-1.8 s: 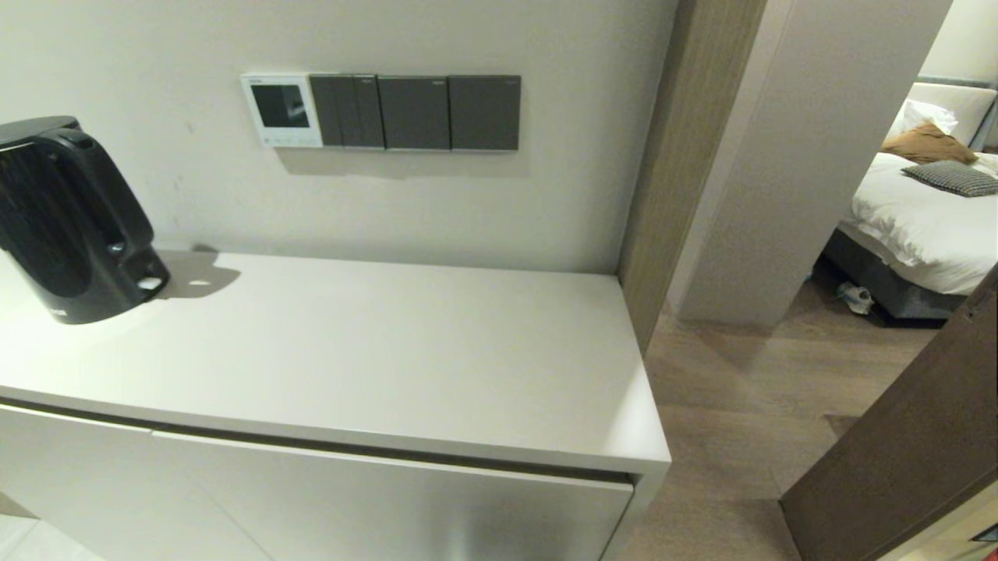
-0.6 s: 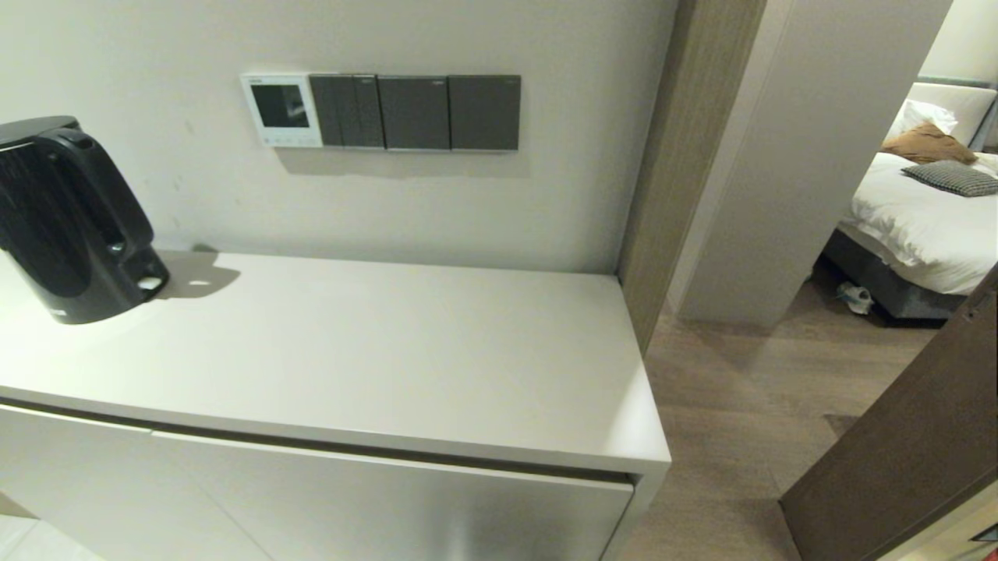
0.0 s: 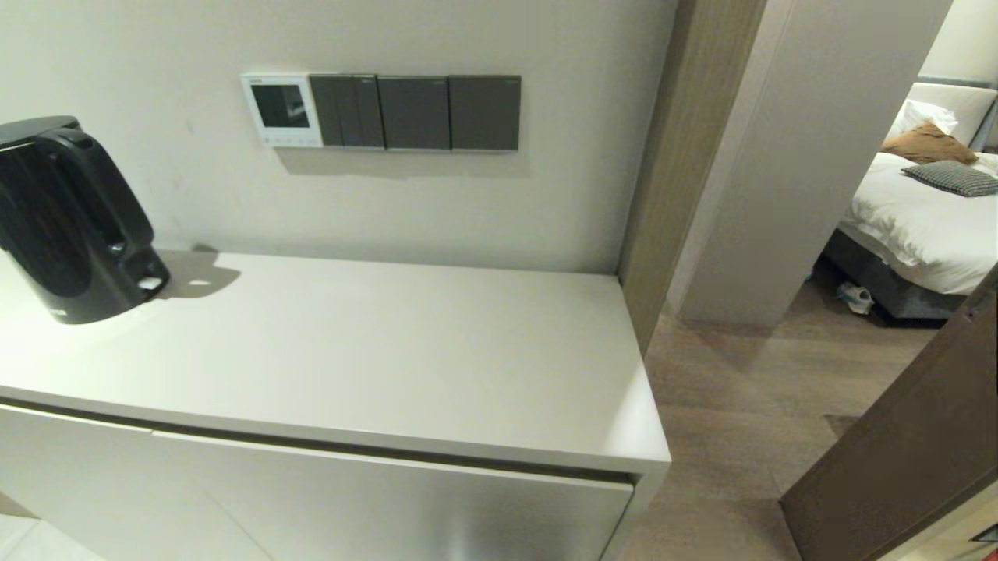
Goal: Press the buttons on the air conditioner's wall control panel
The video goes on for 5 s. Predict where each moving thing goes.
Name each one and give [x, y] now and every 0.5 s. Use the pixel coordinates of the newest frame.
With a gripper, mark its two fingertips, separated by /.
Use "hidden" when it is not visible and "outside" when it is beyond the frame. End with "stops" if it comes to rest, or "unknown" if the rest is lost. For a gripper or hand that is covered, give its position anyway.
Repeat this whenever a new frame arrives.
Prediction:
robot's left gripper: outside outside [178, 104]/[180, 104] [277, 136]/[278, 136] [297, 155]/[298, 155] [306, 153]/[307, 153] [302, 151]/[303, 151] [296, 146]/[297, 146] [279, 135]/[280, 135] [269, 138]/[270, 138] [274, 145]/[275, 145]

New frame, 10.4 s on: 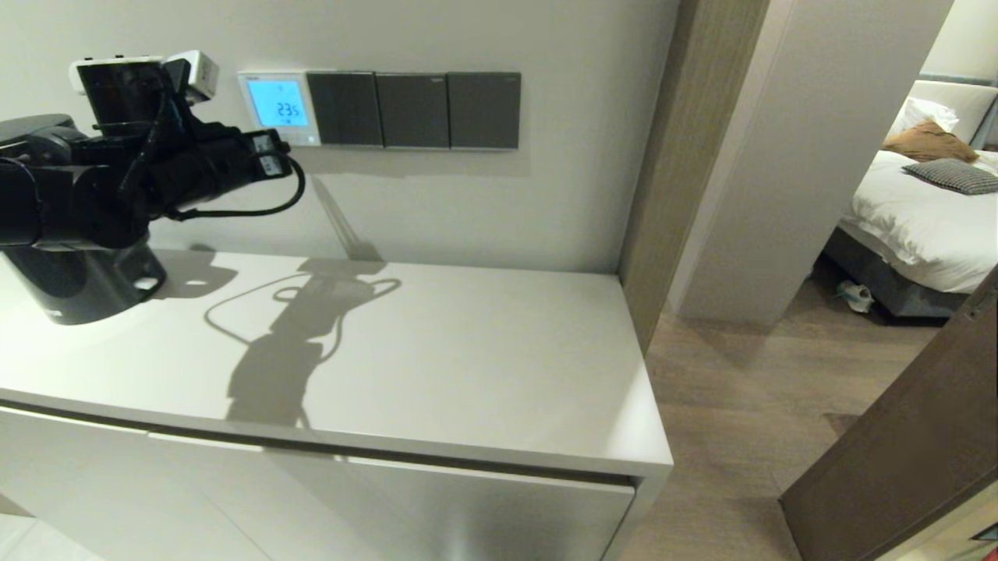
robot's left gripper: [278, 154]/[279, 154] [277, 154]/[278, 154] [275, 151]/[277, 151] [279, 153]/[280, 153] [280, 153]/[281, 153] [278, 152]/[279, 152] [250, 135]/[252, 135] [127, 90]/[128, 89] outside outside [25, 502]/[27, 502]

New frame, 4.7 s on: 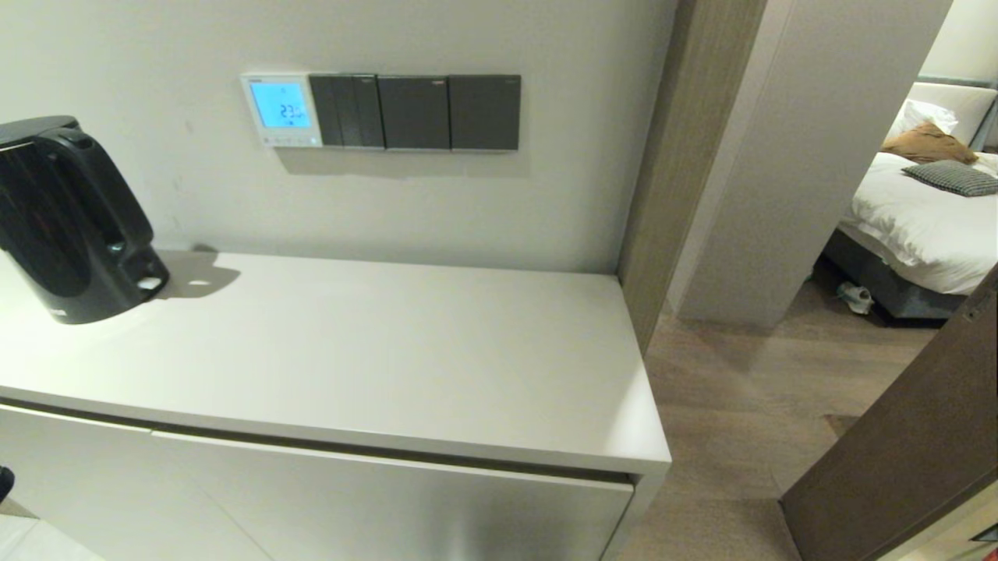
robot's left gripper: [2, 471]/[4, 471] [39, 526]/[42, 526] outside outside outside outside stops

